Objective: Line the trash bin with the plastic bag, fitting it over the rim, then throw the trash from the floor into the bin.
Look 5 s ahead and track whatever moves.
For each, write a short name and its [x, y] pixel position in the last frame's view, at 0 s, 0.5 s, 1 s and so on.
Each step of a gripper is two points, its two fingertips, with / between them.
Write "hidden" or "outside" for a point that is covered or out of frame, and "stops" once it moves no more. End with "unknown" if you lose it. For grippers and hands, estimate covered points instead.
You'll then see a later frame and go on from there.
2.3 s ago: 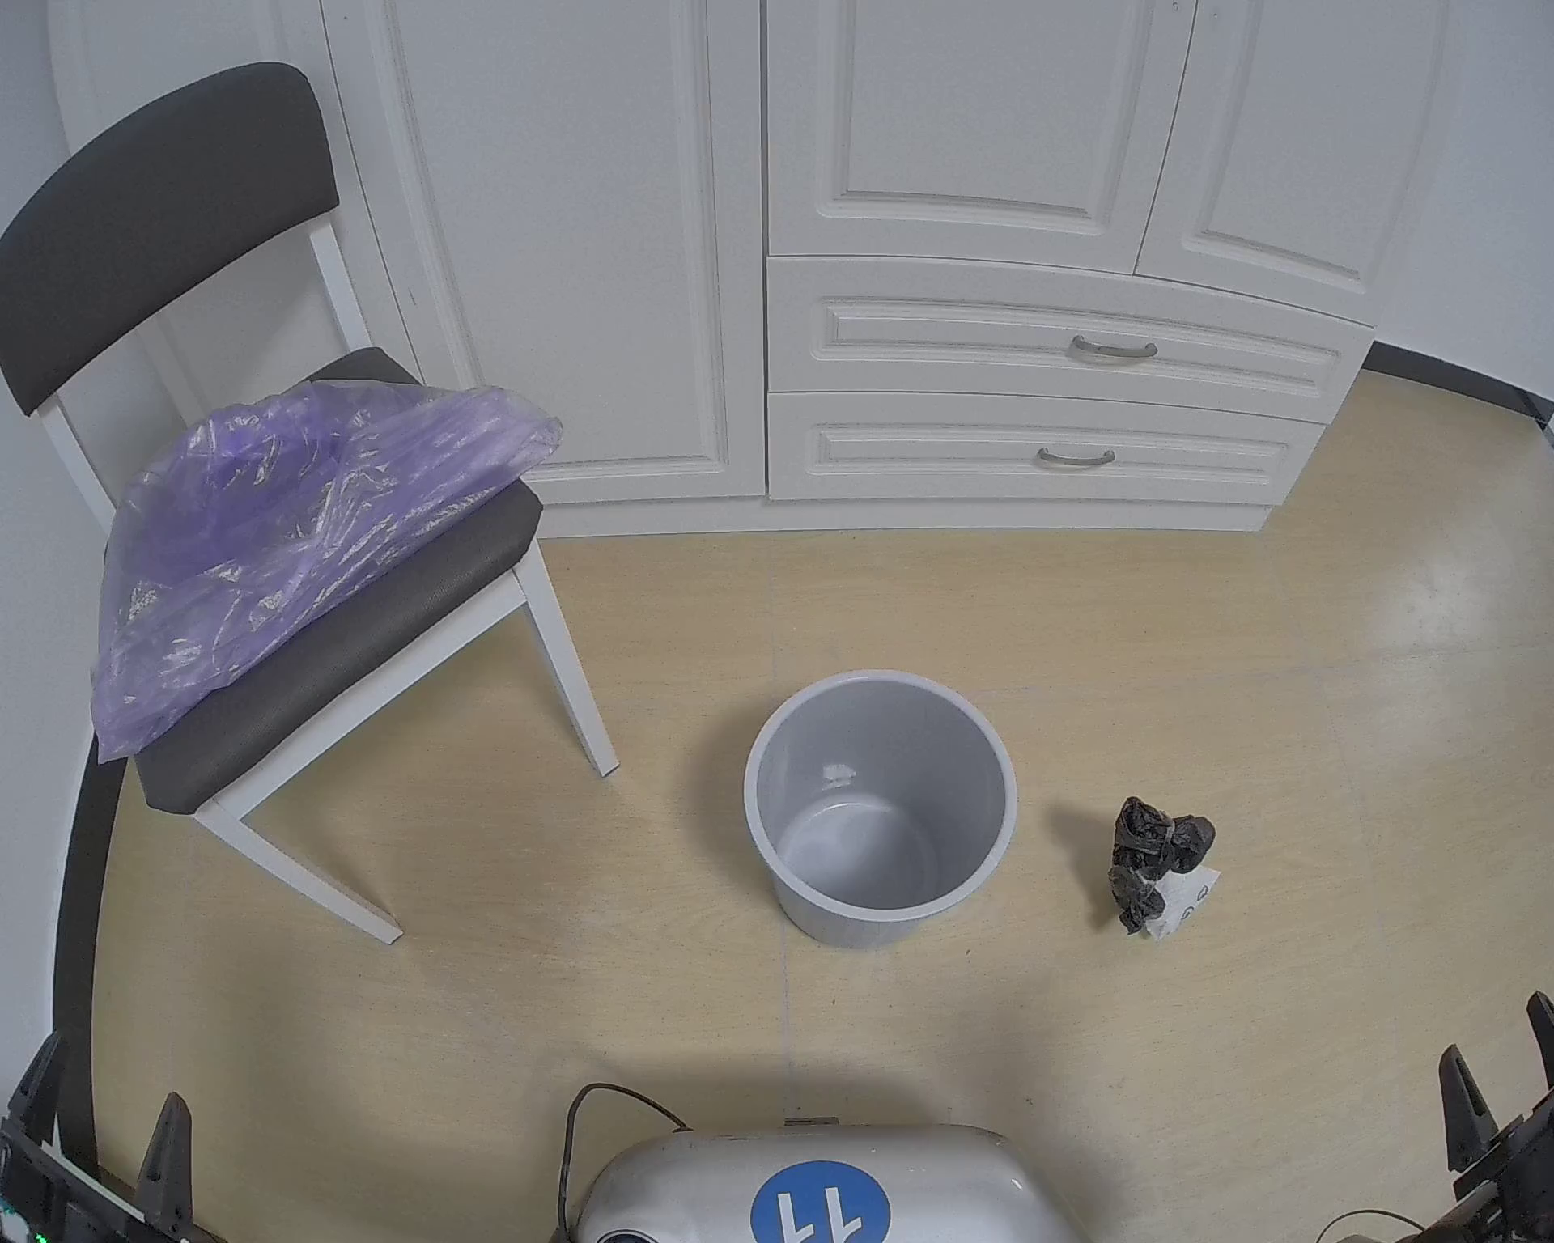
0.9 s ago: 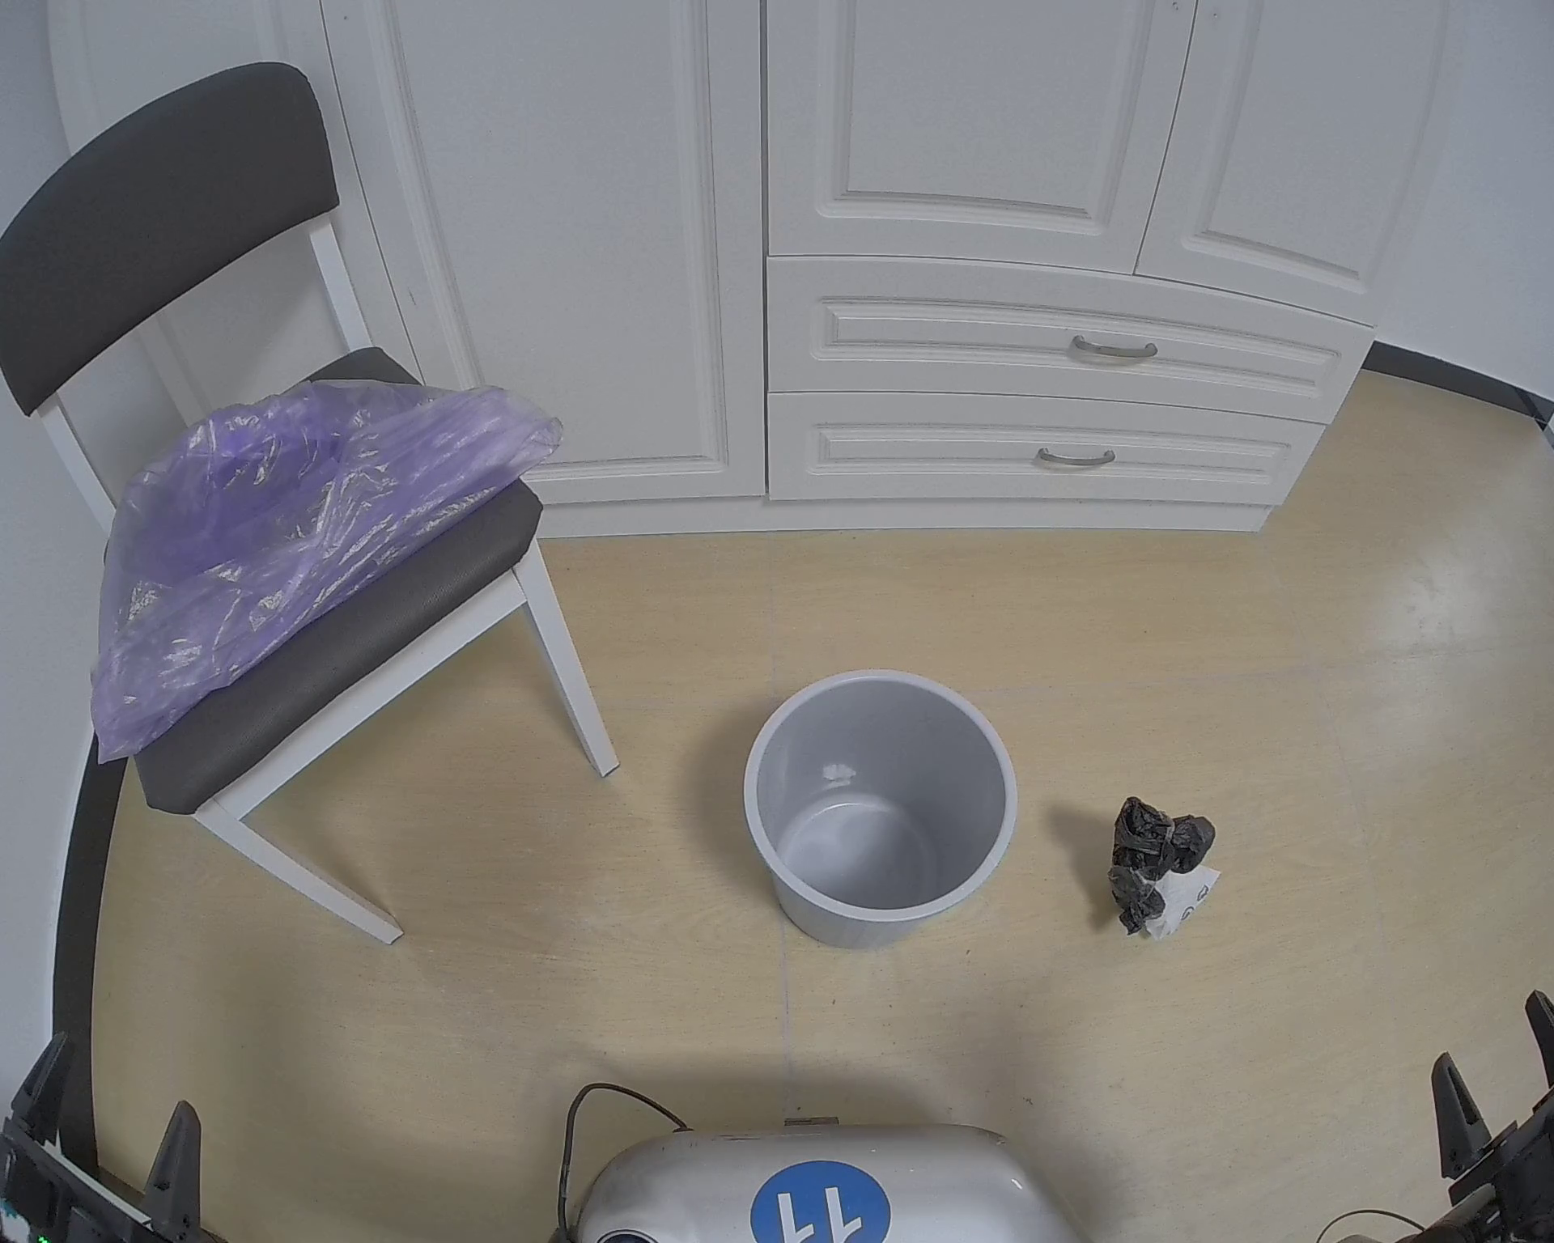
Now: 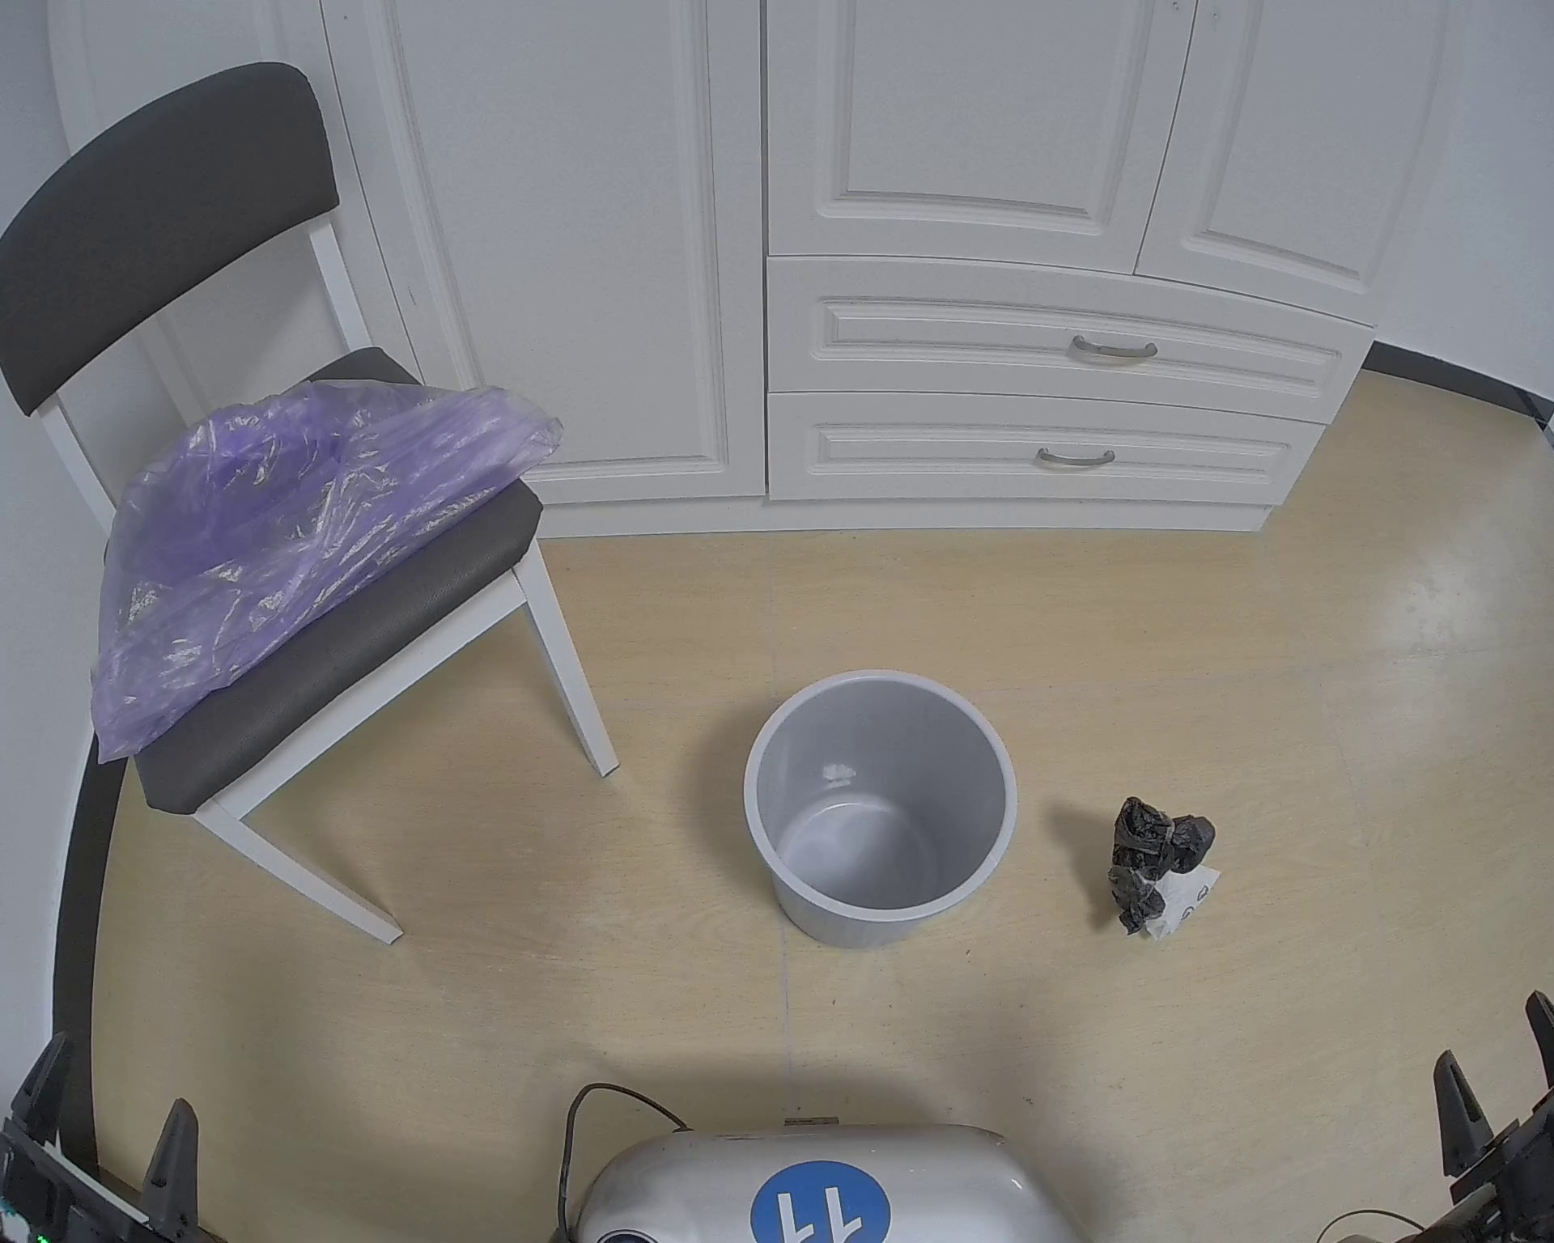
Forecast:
robot's left gripper: [73, 1045]/[188, 1108] [71, 1045]/[185, 1105] outside/[71, 1024] outside/[95, 823] outside/[105, 767] outside/[78, 827] outside/[87, 804] [50, 715]/[131, 764] [51, 690]/[131, 731] [44, 667]/[122, 681] [95, 695]/[99, 696]
robot's right gripper: [1446, 1058]/[1531, 1001] [1445, 1059]/[1531, 1001] [1522, 984]/outside [1548, 778]/outside [1484, 756]/[1549, 732] [1454, 788]/[1525, 763] [1433, 811]/[1507, 785] [1429, 812]/[1504, 786] [1436, 804]/[1510, 781] [1440, 799]/[1514, 777] [1448, 800]/[1521, 775]

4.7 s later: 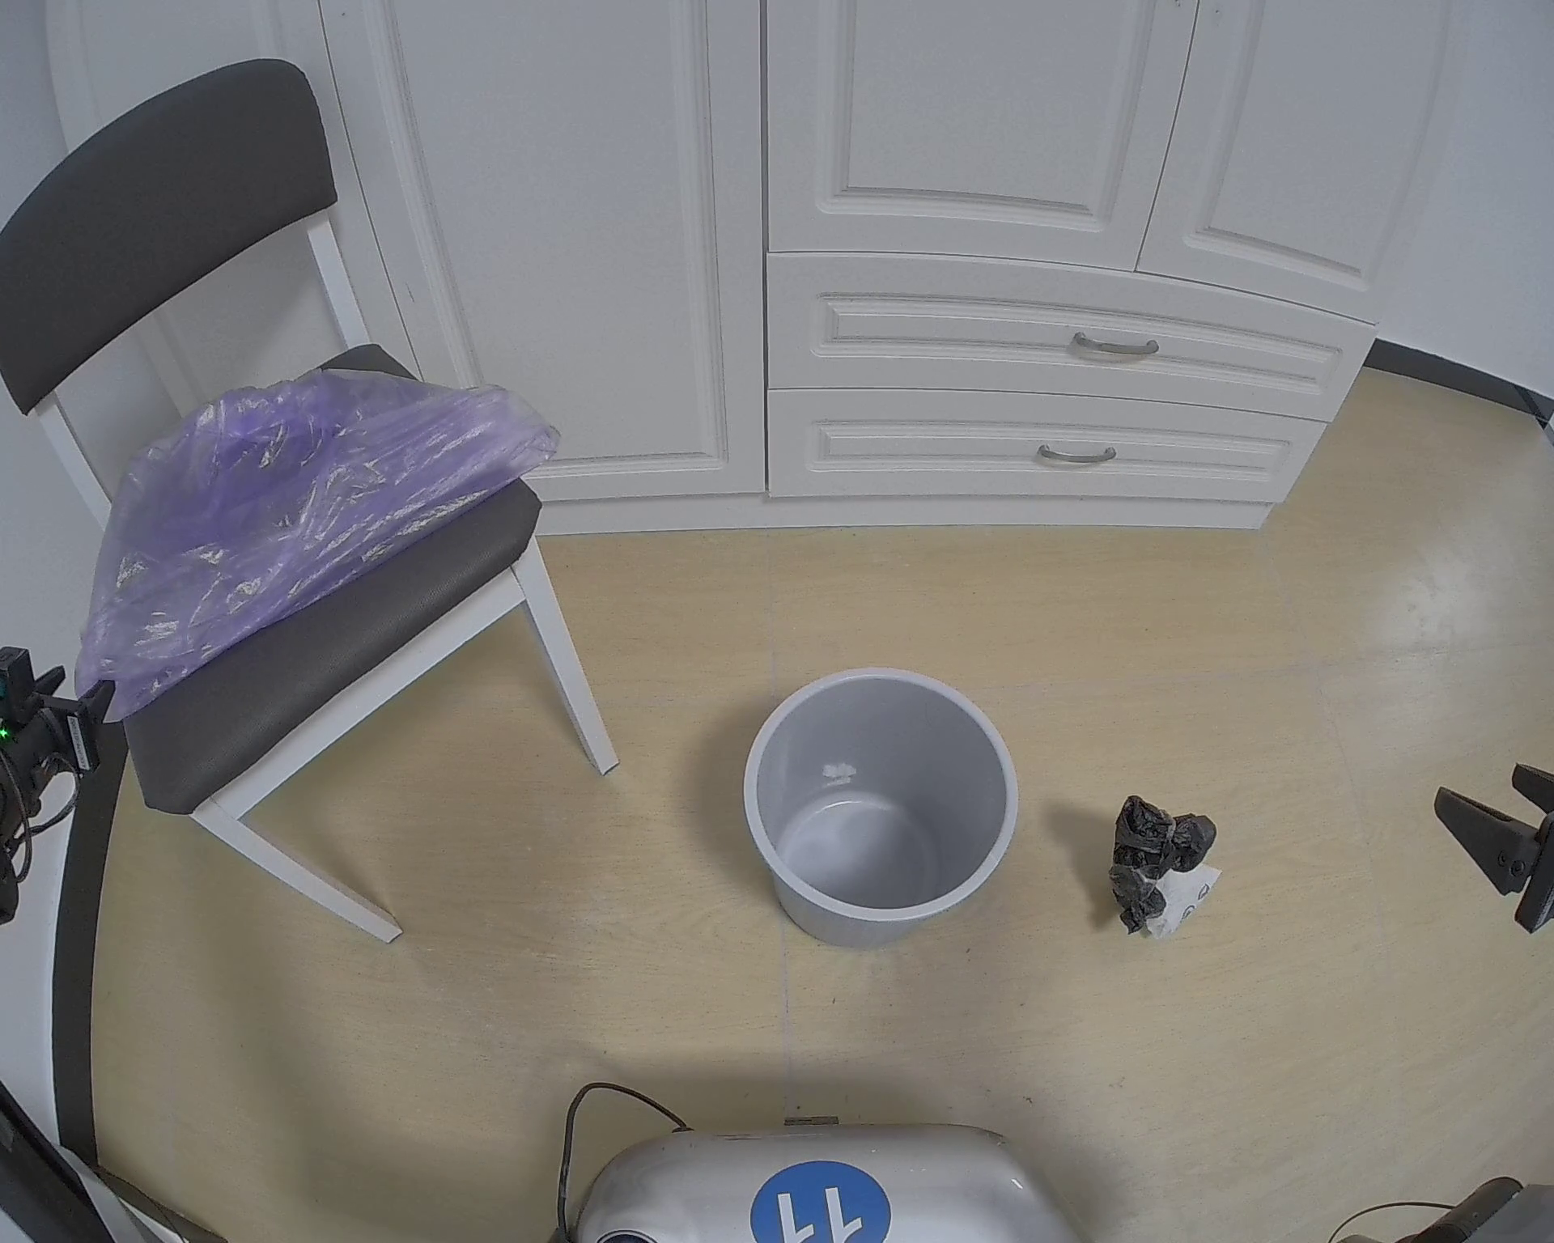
purple plastic bag: [279, 510] [277, 507] [330, 476] [359, 490] [424, 547] [529, 648] [612, 840] [675, 918] [748, 914] [759, 908] [725, 891]
robot's left gripper: [64, 681]/[109, 687] [90, 674]/[94, 675] [164, 646]/[169, 646] [284, 632]/[290, 633] [367, 600]/[374, 602] [386, 683]/[393, 687] [427, 780]/[434, 787] [492, 827]/[500, 836] [555, 853]/[564, 863] [566, 893]/[576, 903] [570, 951]/[579, 966]
robot's right gripper: [1444, 797]/[1517, 774] [1446, 806]/[1519, 778] [1452, 800]/[1527, 768] [1461, 783]/[1535, 748] [1452, 777]/[1522, 734] [1467, 758]/[1535, 714] [1437, 797]/[1507, 741] [1382, 853]/[1468, 783] [1366, 867]/[1453, 792] [1360, 872]/[1449, 795] [1328, 873]/[1420, 793]

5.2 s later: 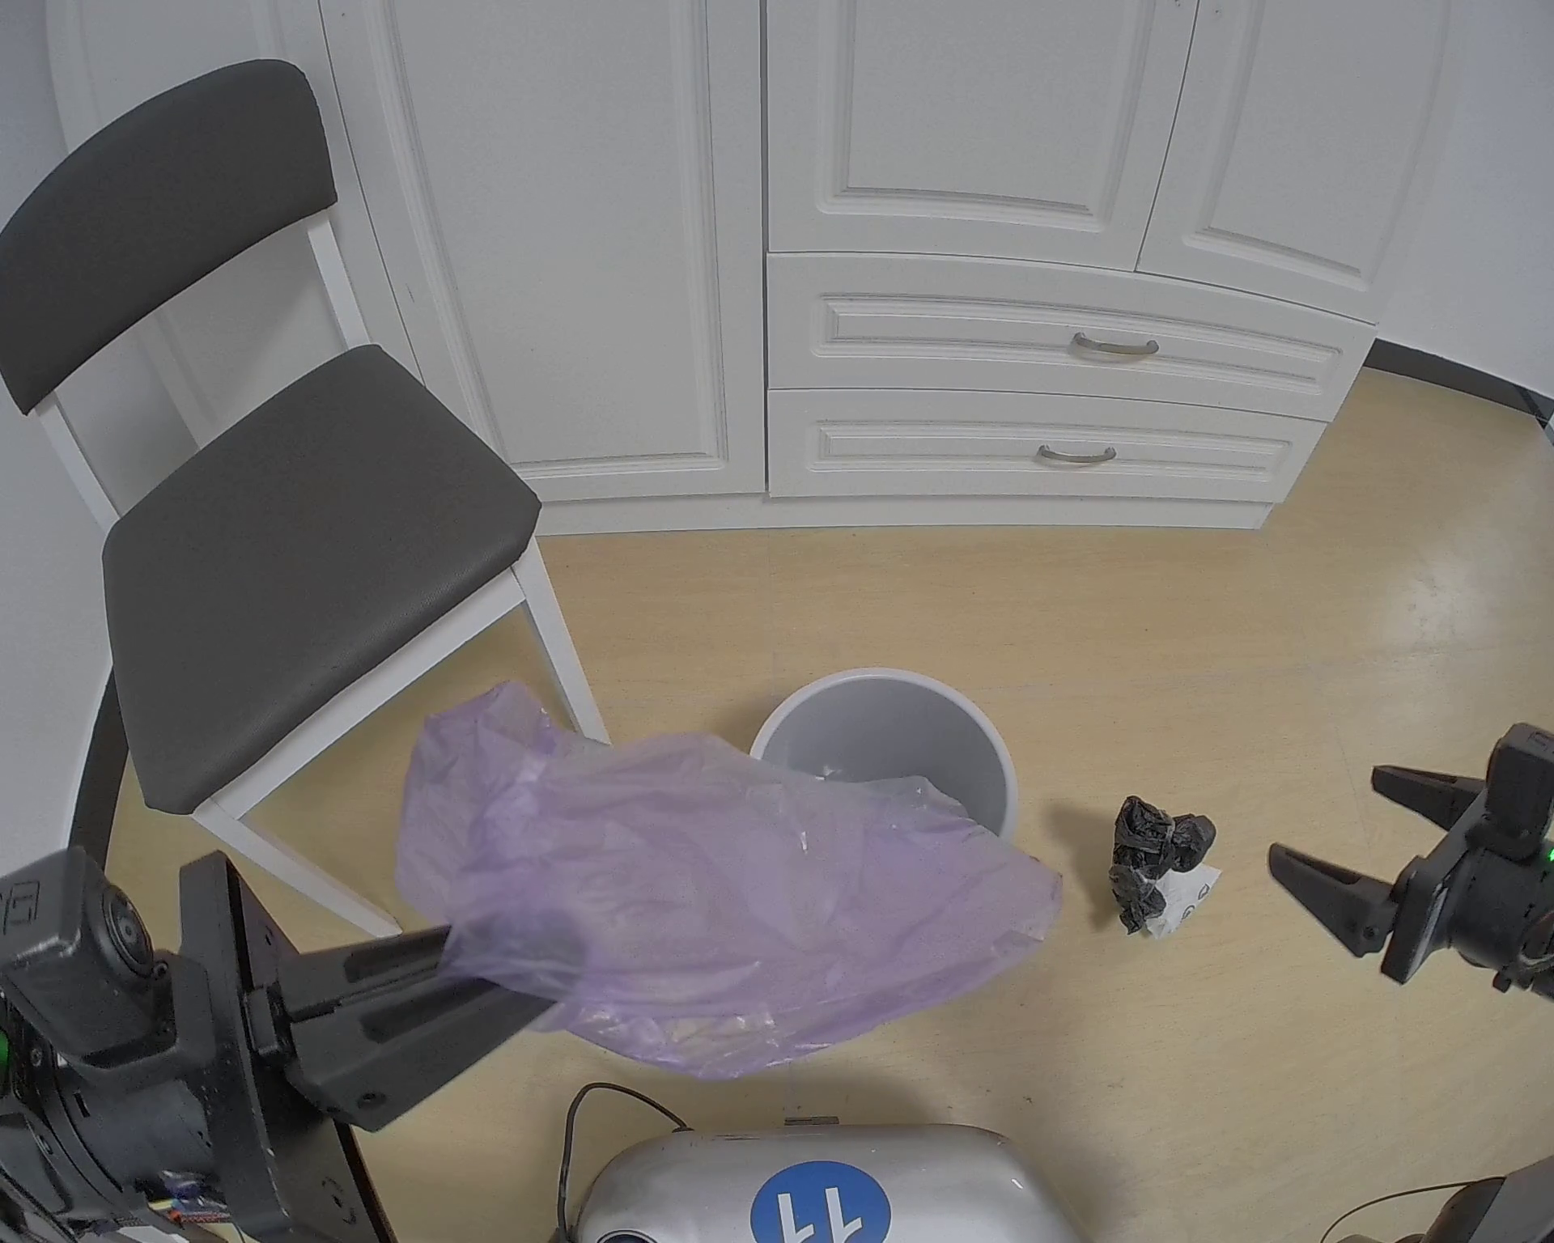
purple plastic bag: [711, 884] [717, 921] [724, 959] [721, 950] [721, 901] [702, 845] [657, 812] [601, 767] [545, 722] [523, 721] [526, 749]
robot's left gripper: [569, 946]/[578, 962] [550, 923]/[559, 939] [541, 921]/[549, 938] [554, 914]/[563, 931] [543, 884]/[551, 900] [497, 839]/[506, 855] [417, 762]/[425, 777] [386, 699]/[393, 711] [302, 599]/[307, 609] [273, 559]/[278, 567] [262, 547]/[267, 555]
robot's right gripper: [1280, 852]/[1377, 777] [1131, 972]/[1239, 889] [1056, 982]/[1167, 915] [1123, 983]/[1228, 903] [1144, 1022]/[1235, 926] [1163, 989]/[1254, 892] [1149, 935]/[1242, 848] [1121, 934]/[1225, 850] [1090, 911]/[1205, 832] [1056, 858]/[1183, 794] [1038, 915]/[1163, 842]

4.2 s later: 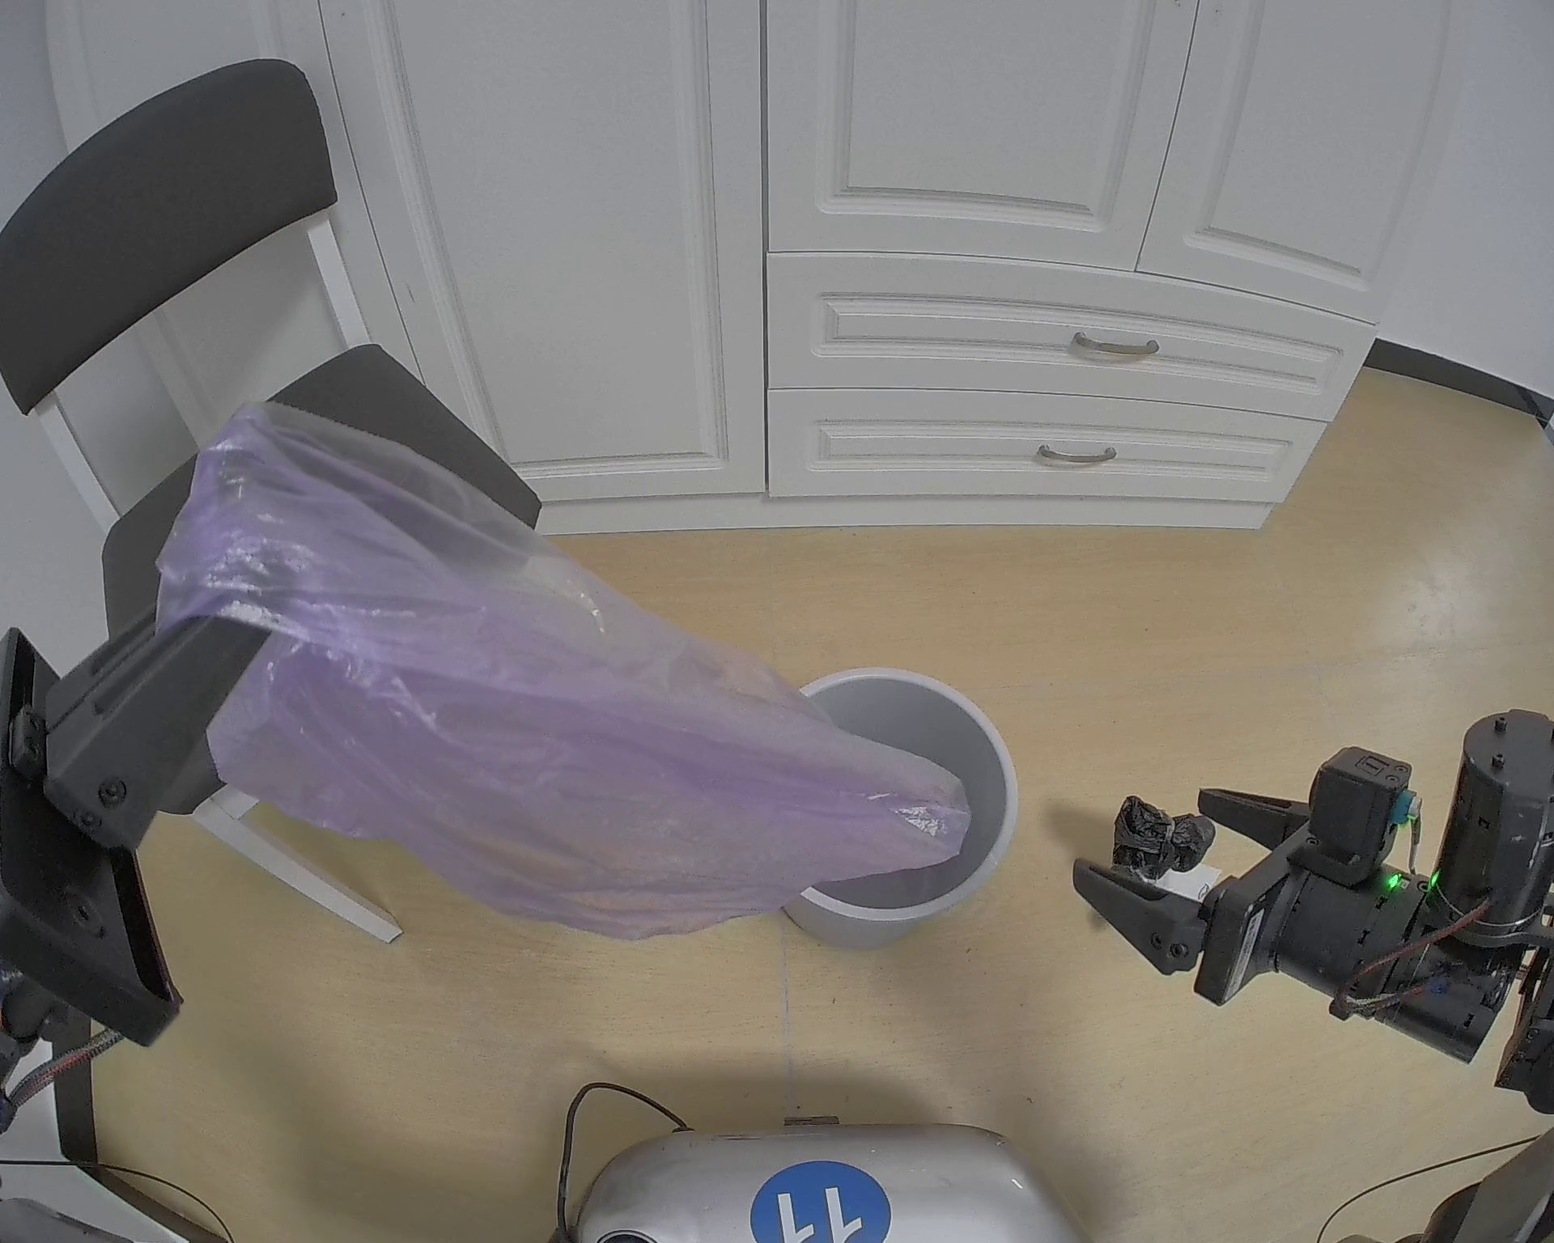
purple plastic bag: [522, 704] [524, 732] [527, 761] [529, 789] [533, 794] [525, 787] [508, 770] [492, 754] [474, 722] [476, 704] [668, 796]
robot's left gripper: [279, 574]/[285, 583] [272, 556]/[277, 564] [263, 548]/[268, 556] [270, 594]/[273, 605] [242, 638]/[244, 651] [229, 626]/[229, 638] [267, 632]/[267, 644] [239, 572]/[234, 582] [138, 463]/[129, 469] [163, 488]/[154, 496] [434, 616]/[439, 624]
robot's right gripper: [1083, 871]/[1202, 802] [1047, 878]/[1173, 811] [1015, 951]/[1139, 873] [906, 1027]/[1029, 964] [962, 1078]/[1076, 992] [1055, 958]/[1161, 894] [983, 1011]/[1091, 945] [891, 959]/[994, 914] [871, 1015]/[966, 968] [924, 986]/[930, 983] [989, 916]/[994, 914]

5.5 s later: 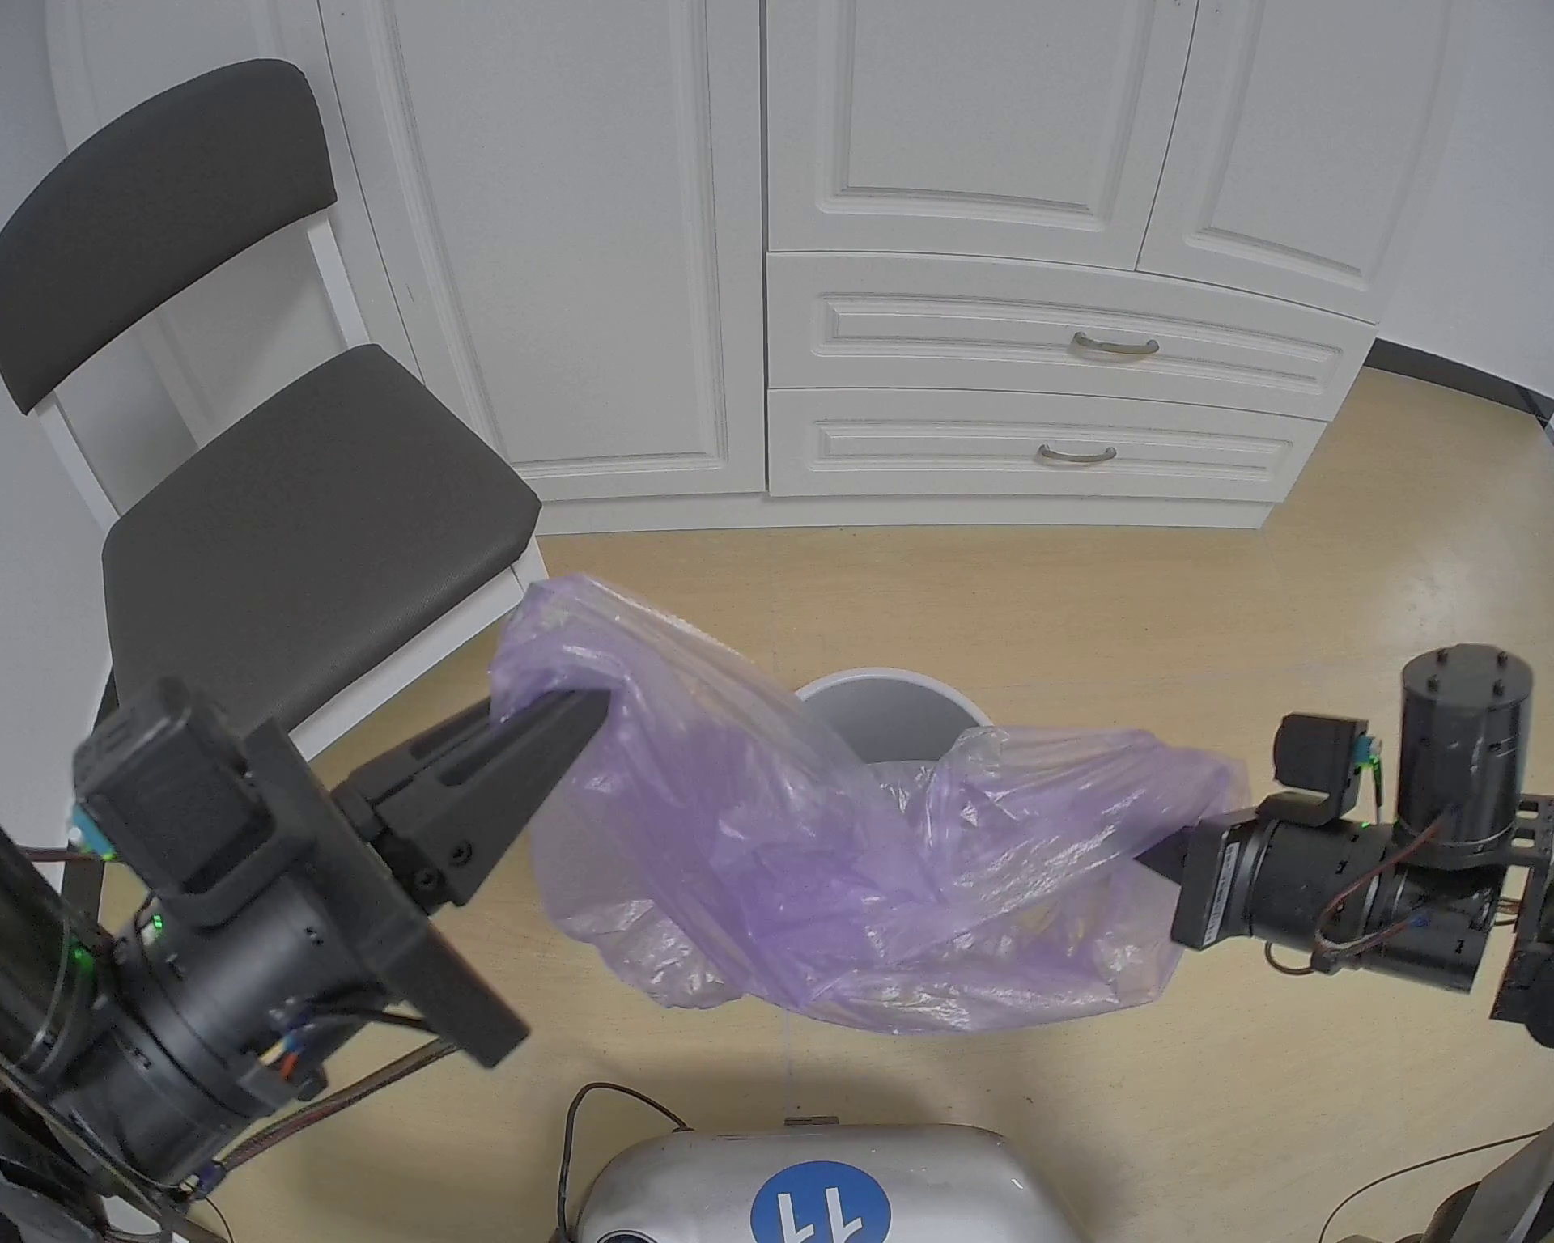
purple plastic bag: [855, 838] [918, 825] [925, 812] [928, 806] [925, 778] [907, 766] [882, 782] [886, 790] [897, 757] [918, 763] [934, 779]
robot's left gripper: [591, 691]/[602, 697] [637, 709]/[649, 715] [620, 700]/[632, 704] [594, 665]/[605, 668] [562, 679]/[571, 681] [523, 663]/[532, 664] [492, 713]/[499, 716] [496, 711]/[504, 714] [710, 600]/[720, 603] [907, 669]/[917, 670] [915, 680]/[925, 681]
robot's right gripper: [1105, 832]/[1111, 831] [1167, 801]/[1173, 799] [1192, 792]/[1198, 789] [1203, 794]/[1210, 792] [1228, 778]/[1234, 776] [1263, 765]/[1269, 763] [1283, 819]/[1289, 816] [1285, 805]/[1291, 801] [1164, 681]/[1170, 677] [1053, 754]/[1059, 750] [1085, 765]/[1090, 761]

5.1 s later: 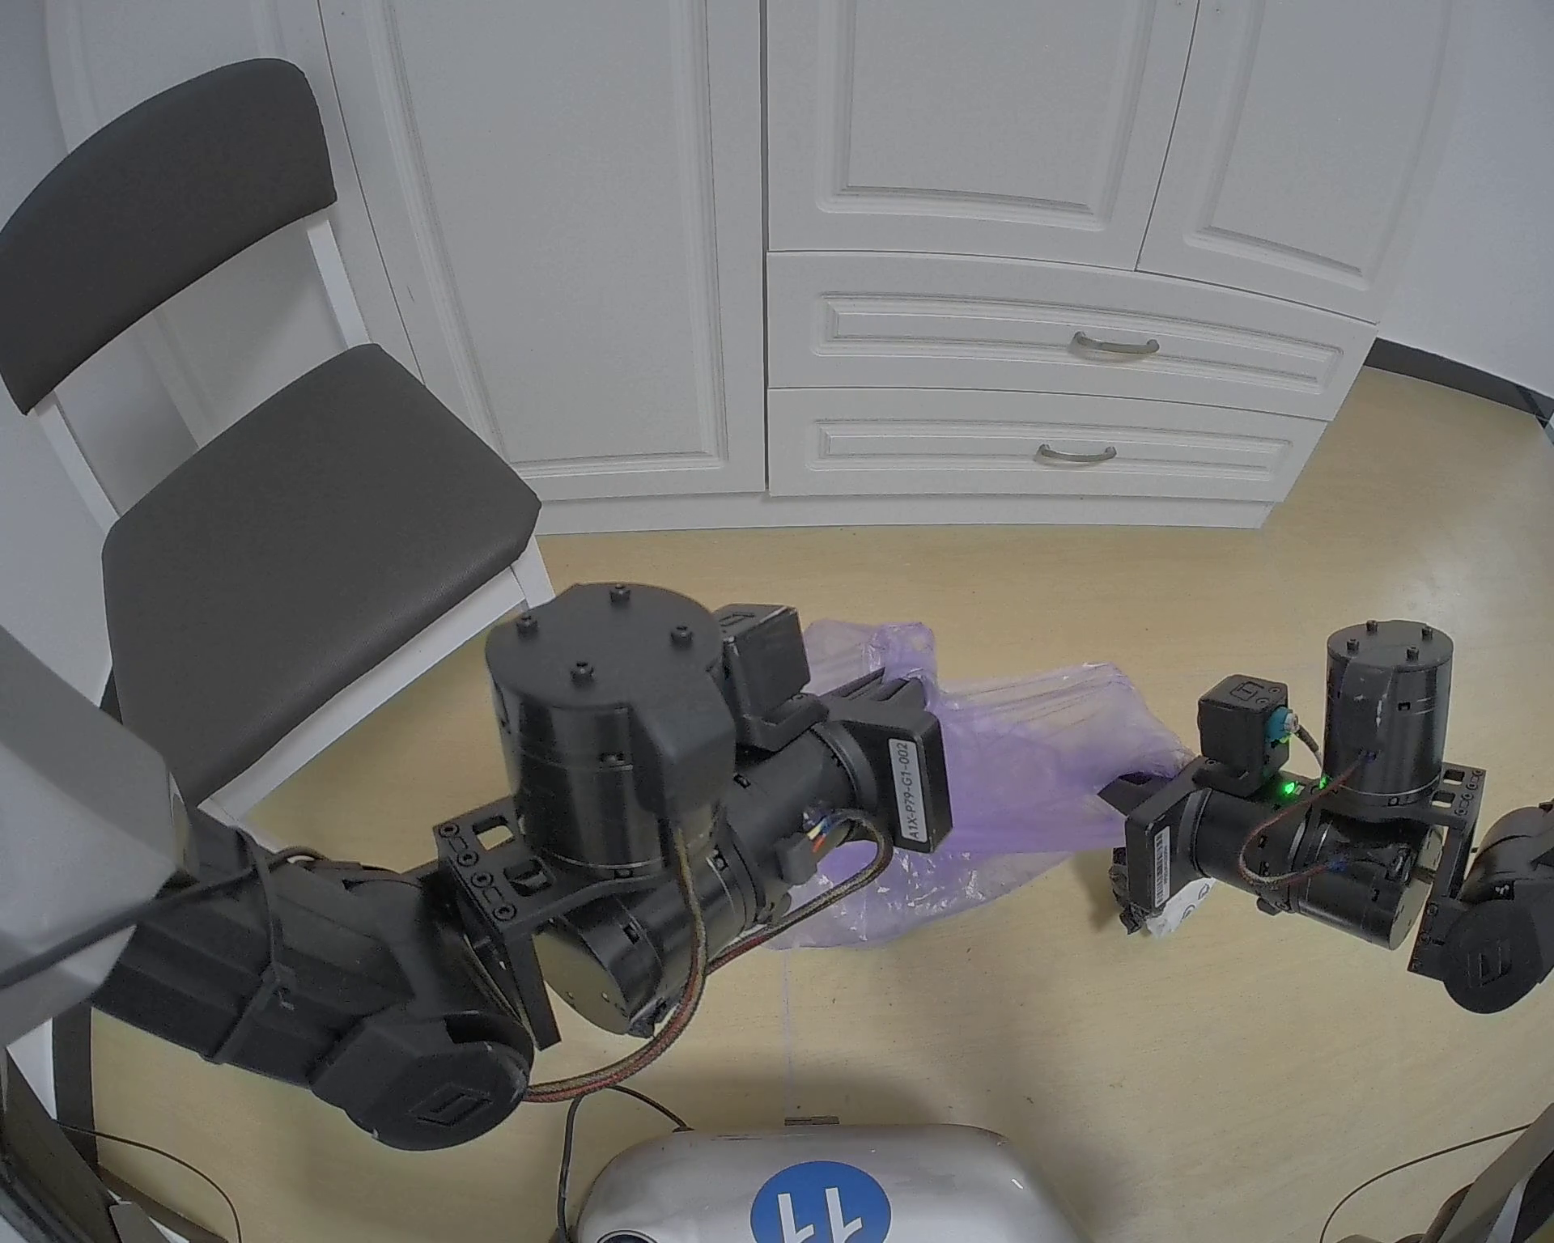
purple plastic bag: [937, 782] [937, 789] [918, 772] [923, 753] [930, 763] [937, 773] [935, 782] [901, 786] [875, 789] stops
robot's left gripper: [916, 682]/[925, 682] [922, 679]/[932, 680] [870, 622]/[879, 622] [885, 633]/[893, 631] [890, 679]/[896, 677] [887, 706]/[893, 704] [900, 741]/[906, 739] [816, 722]/[821, 720] [754, 707]/[759, 705] stops
robot's right gripper: [1090, 772]/[1096, 768] [1089, 790]/[1095, 786] [1085, 764]/[1091, 760] [1072, 730]/[1078, 728] [1031, 742]/[1036, 741] [1073, 723]/[1078, 722] [1066, 733]/[1072, 731] [1000, 752]/[1005, 751] [949, 750]/[954, 750] [982, 757]/[988, 757] [1018, 761]/[1023, 760]

